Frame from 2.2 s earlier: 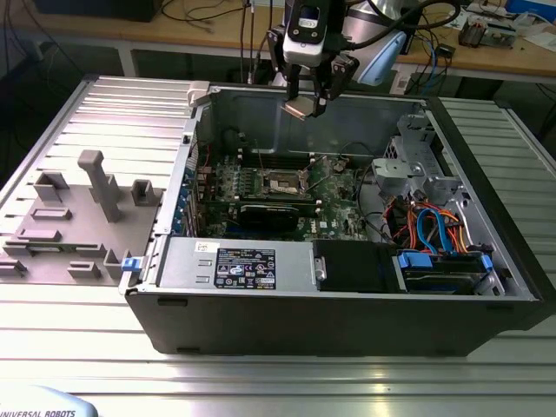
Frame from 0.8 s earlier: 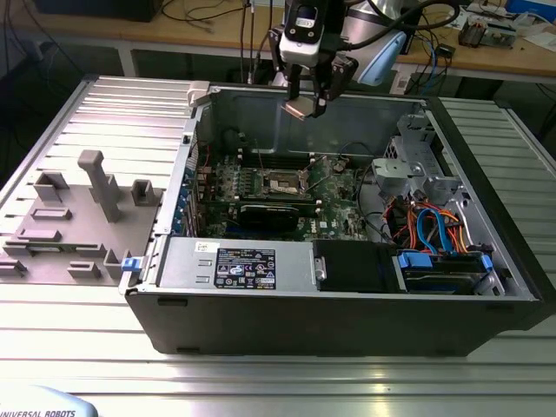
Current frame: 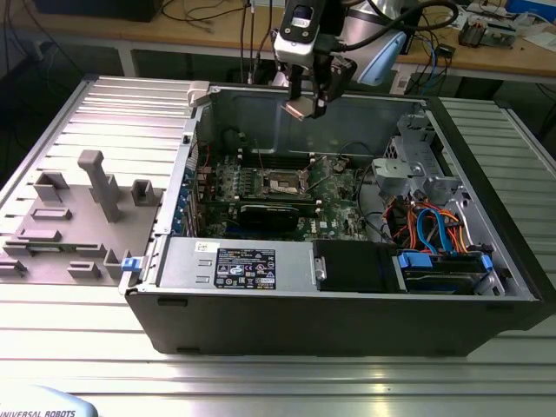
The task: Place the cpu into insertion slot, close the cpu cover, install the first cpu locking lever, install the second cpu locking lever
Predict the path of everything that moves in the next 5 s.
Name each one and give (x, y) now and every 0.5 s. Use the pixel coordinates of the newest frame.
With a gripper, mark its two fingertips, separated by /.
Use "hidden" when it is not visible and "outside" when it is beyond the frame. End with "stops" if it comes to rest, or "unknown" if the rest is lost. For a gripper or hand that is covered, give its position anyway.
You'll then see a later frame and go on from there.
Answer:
gripper: (315, 115)/(295, 101) (315, 115)/(296, 102) (315, 116)/(297, 102) (314, 118)/(298, 104) (314, 119)/(298, 104) (314, 119)/(298, 104) (314, 119)/(298, 104) (314, 119)/(299, 104) (313, 122)/(300, 106) (313, 124)/(301, 108) (312, 126)/(301, 110)

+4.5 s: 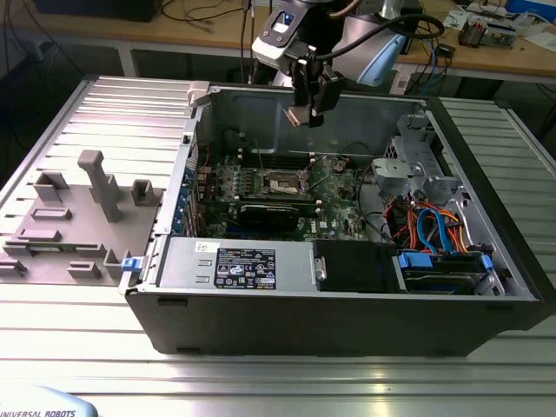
silver square CPU chip: (301, 116) (301, 117) (301, 119) (301, 121) (301, 123) (301, 126) (301, 128) (301, 129) (300, 131) stops
gripper: (313, 124)/(301, 108) (312, 126)/(301, 110) (312, 129)/(301, 113) (313, 130)/(302, 114) (314, 132)/(303, 116) (313, 134)/(303, 118) (312, 137)/(304, 121) (311, 139)/(305, 122) (309, 140)/(305, 124) (308, 143)/(305, 127) (307, 146)/(304, 130)

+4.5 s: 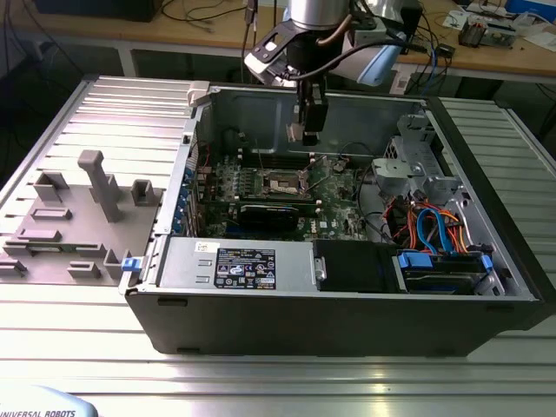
silver square CPU chip: (300, 133) (300, 134) (299, 135) (299, 136) (299, 137) (297, 141) (295, 144) (292, 148) (291, 151) (290, 154) (287, 159)
gripper: (308, 143)/(305, 127) (307, 146)/(304, 130) (306, 147)/(304, 131) (306, 148)/(304, 131) (306, 148)/(304, 132) (306, 149)/(304, 133) (303, 154)/(301, 137) (299, 156)/(297, 140) (298, 160)/(296, 144) (297, 163)/(296, 147) (293, 168)/(292, 152)

